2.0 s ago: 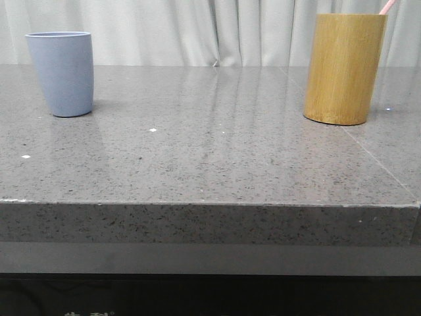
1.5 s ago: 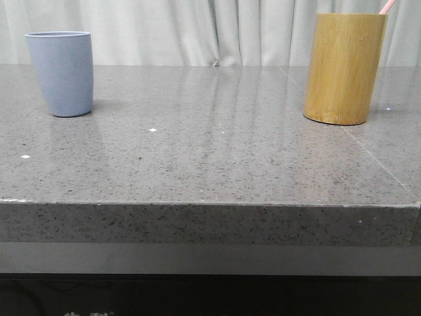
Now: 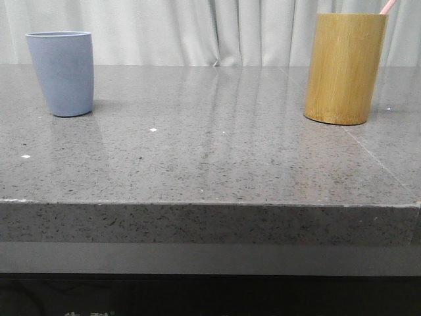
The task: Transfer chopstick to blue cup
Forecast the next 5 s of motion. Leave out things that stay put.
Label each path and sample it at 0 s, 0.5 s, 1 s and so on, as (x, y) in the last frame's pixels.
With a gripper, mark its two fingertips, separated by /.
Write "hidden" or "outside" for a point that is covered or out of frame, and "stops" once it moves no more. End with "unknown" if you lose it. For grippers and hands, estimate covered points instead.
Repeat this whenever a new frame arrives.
blue cup: (64, 72) (64, 72) (64, 72) (83, 66) (101, 59) (121, 53) (187, 67) (213, 73) stops
black gripper: outside outside (7, 17)/(55, 25) (34, 19)/(70, 24) (60, 20)/(85, 23) (88, 22)/(102, 22) (158, 38)/(172, 37) outside outside outside outside

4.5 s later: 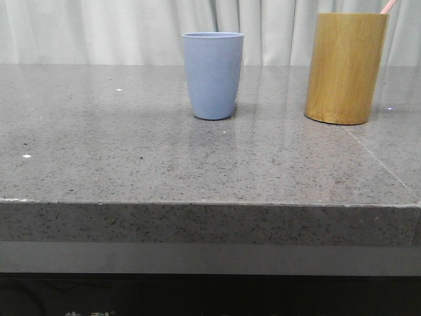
pink chopstick: (370, 35) (370, 35) (370, 35) (370, 35) (370, 35) hidden hidden (220, 14) (237, 33) stops

